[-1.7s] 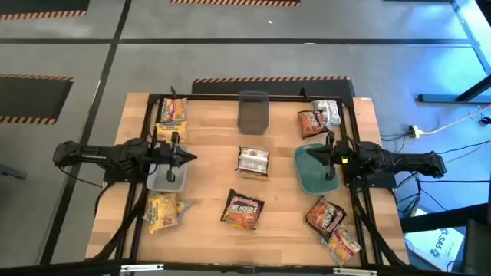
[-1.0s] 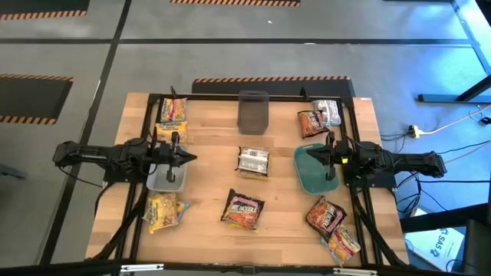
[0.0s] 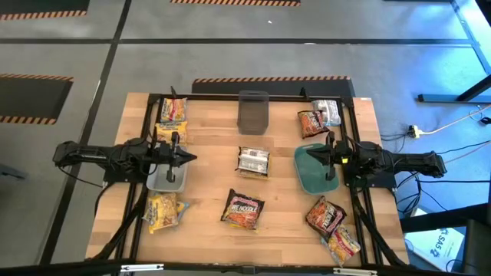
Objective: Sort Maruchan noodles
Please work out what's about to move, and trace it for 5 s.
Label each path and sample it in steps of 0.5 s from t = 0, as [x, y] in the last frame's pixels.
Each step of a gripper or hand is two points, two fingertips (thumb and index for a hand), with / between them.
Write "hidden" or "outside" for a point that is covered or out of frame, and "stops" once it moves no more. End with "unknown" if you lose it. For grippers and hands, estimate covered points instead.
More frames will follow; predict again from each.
robot's left gripper: [197, 158]/[197, 158] [197, 154]/[197, 154] [194, 145]/[194, 145] [197, 140]/[197, 140] [219, 141]/[219, 141] [231, 151]/[231, 151] [232, 150]/[232, 150] [237, 153]/[237, 153] [238, 149]/[239, 152] [234, 143]/[238, 149] [240, 150]/[244, 155]
robot's right gripper: [307, 152]/[307, 152] [308, 148]/[308, 148] [309, 144]/[309, 144] [306, 144]/[306, 144] [299, 148]/[299, 146] [293, 152]/[294, 145] [287, 149]/[290, 140] [268, 155]/[270, 145] [265, 160]/[267, 150] [269, 161]/[271, 150] [270, 161]/[272, 151]

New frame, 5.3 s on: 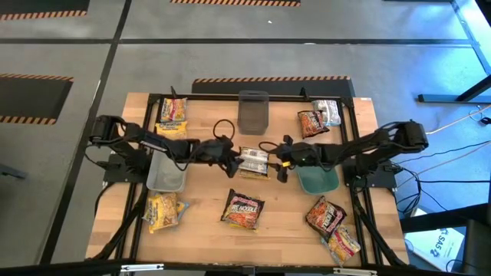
robot's left gripper: [241, 156]/[244, 161] [241, 156]/[244, 163] [245, 159]/[248, 166] [239, 155]/[243, 160] [237, 155]/[241, 160] [237, 157]/[241, 161] [239, 157]/[243, 162] [241, 157]/[244, 162] [238, 153]/[243, 161] [236, 157]/[242, 165] [237, 158]/[238, 172]

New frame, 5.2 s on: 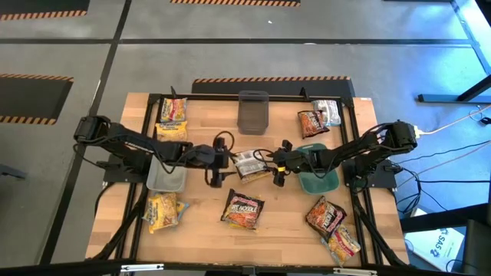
robot's left gripper: [238, 157]/[237, 172] [237, 158]/[234, 171] [244, 159]/[239, 169] [249, 159]/[247, 166] [249, 162]/[248, 166] [248, 162]/[248, 167] [240, 163]/[241, 166] [243, 167]/[243, 170] [245, 170]/[245, 173] [245, 167]/[245, 170] [245, 166]/[245, 168]
robot's right gripper: [263, 166]/[266, 156] [263, 166]/[266, 156] [263, 166]/[266, 156] [263, 165]/[265, 156] [265, 163]/[267, 152] [270, 163]/[271, 152] [272, 164]/[273, 151] [274, 172]/[273, 159] [267, 177]/[264, 163] [267, 174]/[265, 159] [255, 174]/[253, 160]

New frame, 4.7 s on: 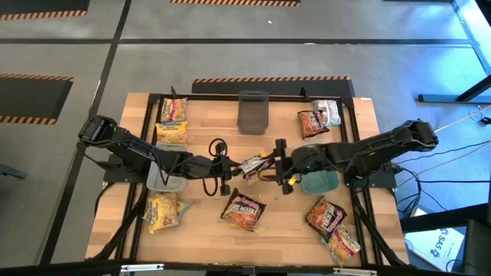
black noodle packet with silver back: [257, 166] [256, 167] [256, 162] [256, 134] [257, 106] [256, 88] [253, 88] [252, 94] [253, 100] stops
human hand: outside outside outside outside outside outside [288, 259]/[293, 250] [284, 254]/[288, 245] [281, 252]/[286, 243] [278, 249]/[282, 239] [275, 259]/[280, 251]
robot's left gripper: [245, 166]/[245, 168] [245, 167]/[245, 169] [244, 163]/[245, 167] [231, 161]/[233, 171] [232, 159]/[232, 170] [233, 150]/[233, 159] stops
robot's right gripper: [262, 175]/[260, 160] [253, 174]/[251, 160] [252, 169]/[252, 163] [255, 159]/[255, 153] [259, 116]/[260, 111] [262, 89]/[264, 84] [259, 91]/[261, 87] [255, 98]/[256, 94] [256, 103]/[258, 99] [255, 100]/[257, 92] [255, 101]/[257, 93]

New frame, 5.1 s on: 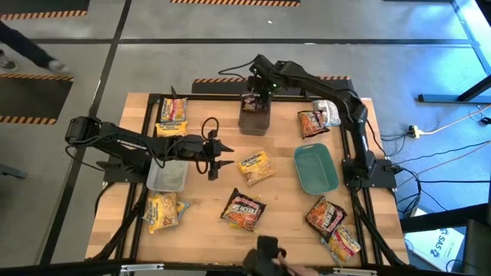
robot's left gripper: [234, 153]/[234, 162] [233, 168]/[233, 177] [230, 171]/[232, 183] [226, 184]/[230, 194] [229, 196]/[232, 206] [237, 200]/[238, 209] [238, 197]/[241, 206] [239, 199]/[240, 204] [240, 199]/[241, 202] [242, 202]/[242, 202] [245, 200]/[245, 200]
robot's right gripper: [255, 103]/[257, 94] [259, 133]/[259, 123] [266, 188]/[264, 177] [268, 212]/[266, 201] [261, 214]/[260, 203] [260, 209]/[259, 198] [257, 206]/[257, 196] [257, 207]/[257, 196] [257, 206]/[257, 196] [258, 203]/[257, 192] [256, 202]/[255, 191]

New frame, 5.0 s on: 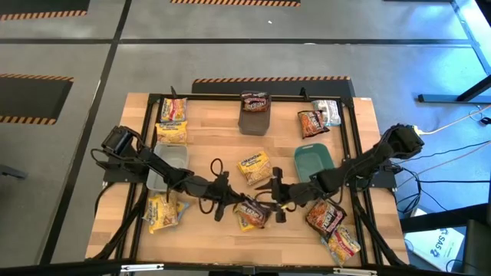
black Fire Noodle packet: [252, 211] [252, 208] [253, 207] [253, 206] [253, 202] [252, 199] [257, 189] [259, 150] [257, 133] [255, 116] [254, 103]
yellow Maruchan packet: [251, 215] [252, 213] [252, 213] [252, 213] [253, 211] [255, 205] stops
robot's left gripper: [245, 200]/[245, 200] [247, 195]/[247, 195] [247, 194]/[247, 194] [247, 193]/[247, 193] [247, 193]/[247, 193] [247, 194]/[247, 194] [245, 189]/[245, 196] [239, 184]/[240, 191] [238, 182]/[239, 192] [240, 171]/[242, 181] [241, 161]/[244, 171]
robot's right gripper: [256, 202]/[255, 191] [258, 210]/[257, 197] [251, 206]/[254, 193] [247, 207]/[252, 193] [249, 204]/[253, 193] [251, 199]/[252, 194] [259, 189]/[260, 184] [264, 153]/[265, 147] [256, 120]/[257, 115] [257, 100]/[259, 96] [259, 105]/[260, 101]

